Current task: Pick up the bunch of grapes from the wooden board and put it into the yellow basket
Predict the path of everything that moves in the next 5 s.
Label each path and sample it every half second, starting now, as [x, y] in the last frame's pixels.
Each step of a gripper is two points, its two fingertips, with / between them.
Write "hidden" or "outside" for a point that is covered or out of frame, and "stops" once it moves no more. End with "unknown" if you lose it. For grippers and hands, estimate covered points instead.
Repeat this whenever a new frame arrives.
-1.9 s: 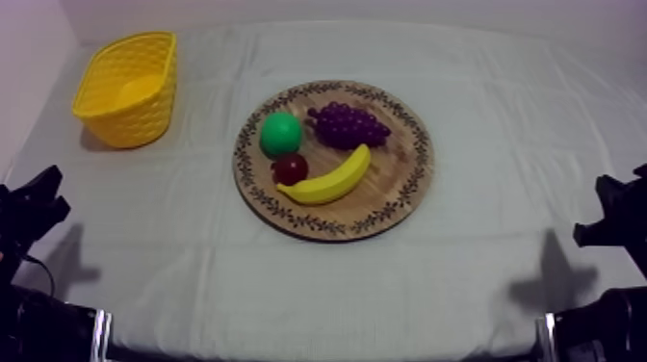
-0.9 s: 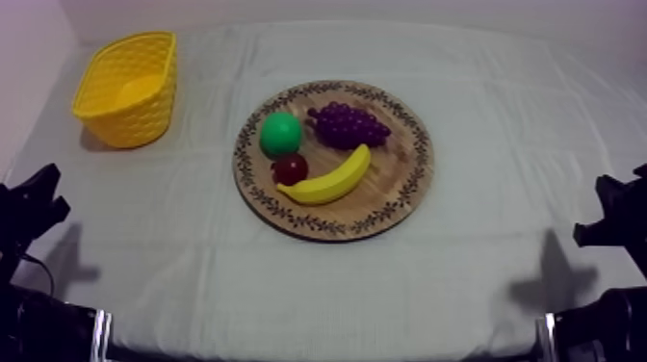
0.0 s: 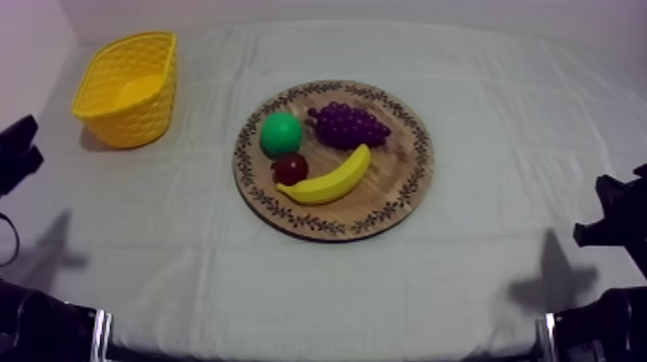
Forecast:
robot's left gripper: [35, 125]/[35, 125] [34, 60]/[34, 60] [58, 5]/[58, 5] outside outside outside outside outside outside/[288, 19] outside/[302, 50] [295, 44]/[321, 99]

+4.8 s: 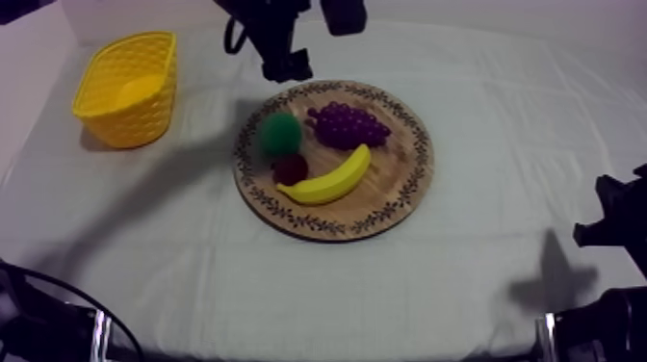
bunch of purple grapes: [349, 125] [349, 125] [349, 125] [349, 125] [349, 125] [349, 125] [347, 124] [337, 110] [326, 83] [282, 40] [172, 31]
robot's left gripper: [284, 26]/[312, 80] [307, 61]/[331, 115] [327, 82]/[348, 136] [329, 95]/[349, 146] [332, 103]/[352, 151] [337, 106]/[356, 153] [336, 110]/[354, 151] [332, 104]/[349, 143] [306, 77]/[333, 116] [274, 30]/[324, 59] [157, 6]/[206, 5]

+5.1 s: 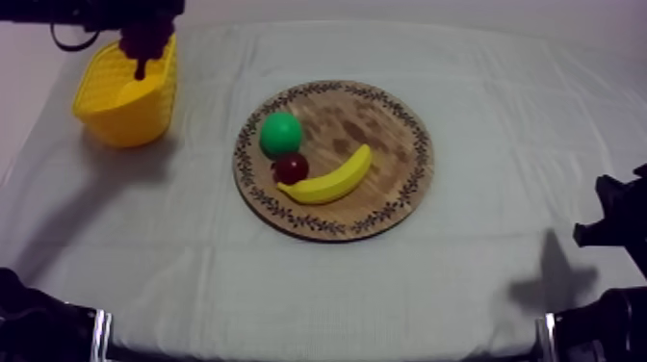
bunch of purple grapes: [148, 31] [93, 41] [102, 54] [111, 67] [120, 81] [128, 93] [133, 86] stops
robot's left gripper: [137, 17]/[185, 14] [79, 33]/[121, 23] [86, 50]/[126, 42] [101, 68]/[139, 60] [109, 77]/[146, 70] [105, 79]/[144, 69] [88, 76]/[124, 67] [61, 106]/[88, 98] [56, 168]/[69, 165] [64, 193]/[64, 193] [56, 184]/[56, 184]

